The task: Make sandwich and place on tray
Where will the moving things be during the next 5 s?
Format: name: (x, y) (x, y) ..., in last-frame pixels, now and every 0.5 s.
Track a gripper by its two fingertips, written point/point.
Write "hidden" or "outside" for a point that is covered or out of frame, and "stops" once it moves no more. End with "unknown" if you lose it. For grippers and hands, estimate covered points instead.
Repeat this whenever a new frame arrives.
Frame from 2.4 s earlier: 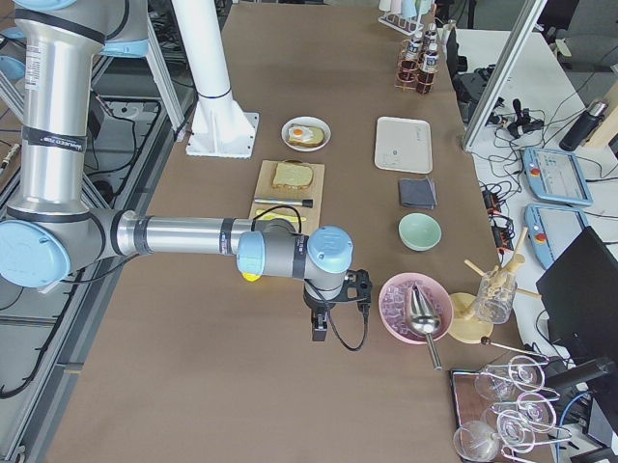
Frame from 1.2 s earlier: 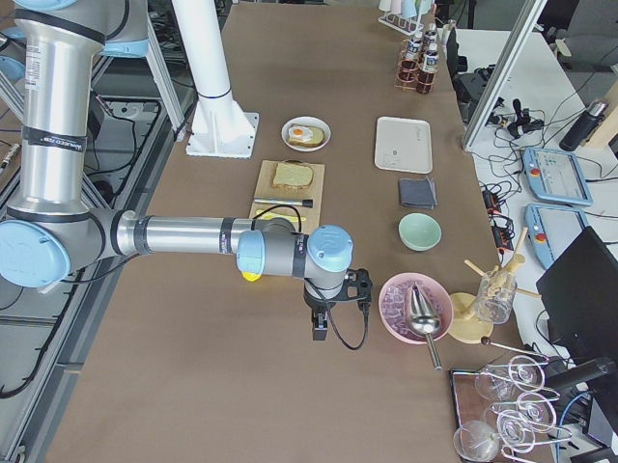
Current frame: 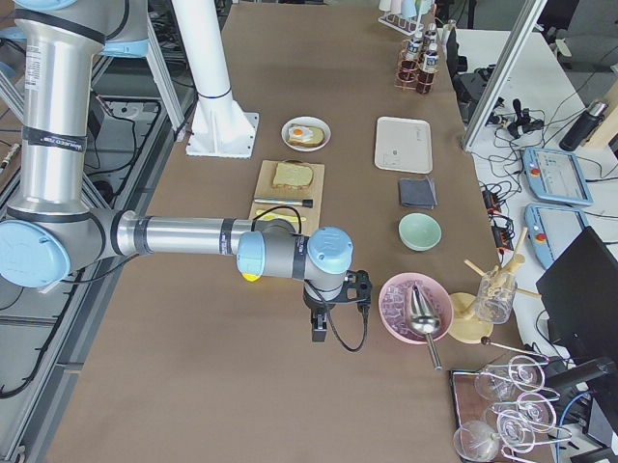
plain bread slice: (293, 176) (293, 176) (293, 176) (293, 176) (293, 176) (293, 176) (293, 176) (293, 176) (293, 176) (295, 171) (299, 161)
robot's left gripper: outside outside outside outside outside/(351, 4) (353, 11)/(350, 15) stops
robot's right gripper: (316, 300)/(317, 333) (323, 284)/(326, 317) (328, 242)/(331, 275) (331, 212)/(335, 242) (330, 188)/(329, 213) (316, 166)/(313, 187) (305, 167)/(301, 186) (298, 172)/(295, 189) (297, 175)/(294, 191) (297, 179)/(295, 186) (297, 174)/(297, 176)

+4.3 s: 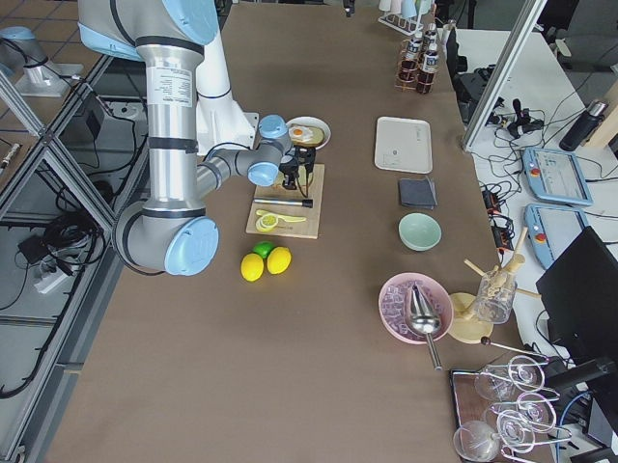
plain bread slice: (293, 176) (297, 165) (302, 155) (307, 144) (305, 138) (303, 133) stops
robot's right gripper: (297, 177)/(294, 189) (296, 179)/(296, 180) (301, 163)/(301, 164) (311, 144)/(311, 145) (309, 128)/(308, 129) (302, 125)/(302, 126) (302, 128)/(302, 129) (304, 132)/(304, 133) (305, 135)/(305, 136) (305, 136)/(305, 137) (307, 128)/(305, 140)

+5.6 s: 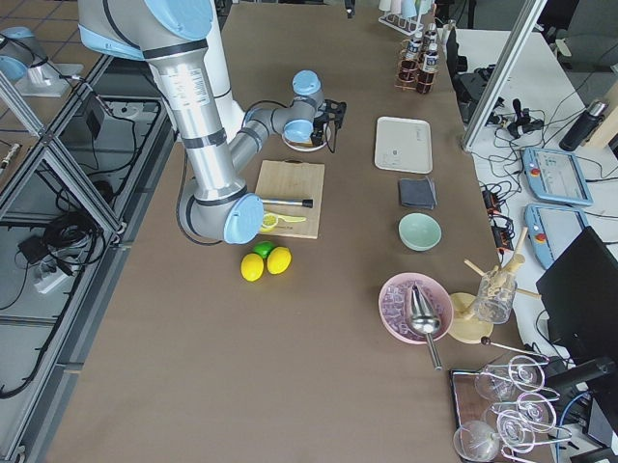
robot's left gripper: (352, 17)/(350, 20) (352, 33)/(350, 36) (348, 53)/(346, 57) (343, 73)/(341, 77) (329, 93)/(327, 98) (321, 101)/(318, 105) (316, 109)/(313, 116) (315, 112)/(311, 118) (312, 117)/(310, 120) (308, 119)/(306, 122) (306, 121)/(305, 122)
robot's right gripper: (326, 123)/(320, 144) (345, 142)/(341, 163) (346, 184)/(345, 207) (334, 240)/(337, 268) (316, 294)/(319, 327) (325, 312)/(327, 346) stops

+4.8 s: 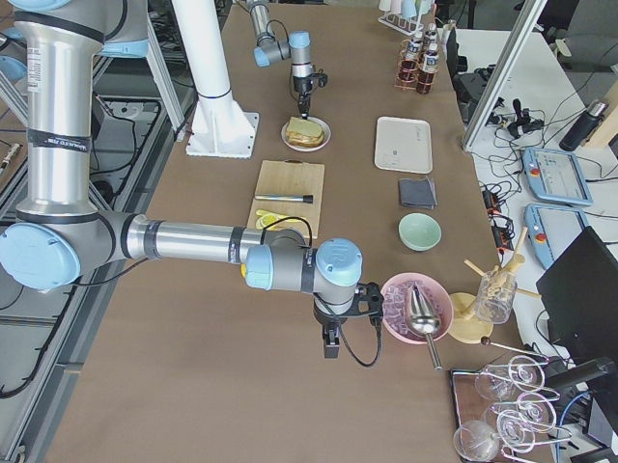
plain bread slice: (304, 128) (309, 125) (314, 122) (338, 119) (377, 117) (396, 123) (408, 132) (409, 136) stops
round white plate: (306, 134) (311, 131) (316, 128) (340, 125) (377, 123) (397, 128) (409, 136) (410, 140) stops
bread slice with fried egg: (306, 136) (311, 133) (316, 130) (340, 128) (378, 127) (397, 132) (409, 140) (410, 144) stops
robot's left gripper: (306, 121)/(305, 122) (306, 121)/(305, 121) (311, 117)/(311, 117) (339, 111)/(339, 112) (375, 109)/(375, 109) (396, 115)/(396, 115) (404, 122)/(404, 122) (402, 127)/(402, 127) (402, 125)/(404, 128) (403, 106)/(407, 114) (372, 75)/(374, 82)
robot's right gripper: (326, 316)/(329, 351) (327, 316)/(329, 350) (326, 316)/(328, 351) (324, 320)/(326, 356) (324, 324)/(325, 359) (324, 324)/(325, 360) (324, 325)/(325, 360) (324, 325)/(324, 361) (322, 327)/(322, 362) (321, 330)/(320, 365) (319, 331)/(318, 367)

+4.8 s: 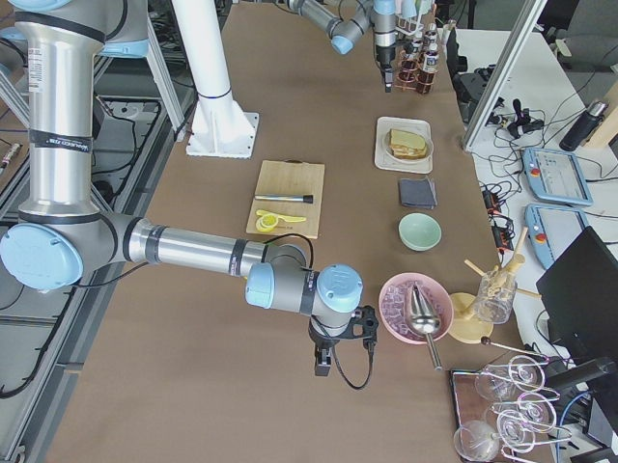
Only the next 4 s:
robot's left gripper: (384, 86)/(387, 93) (355, 45)/(352, 53) (353, 1)/(346, 10) outside outside stops

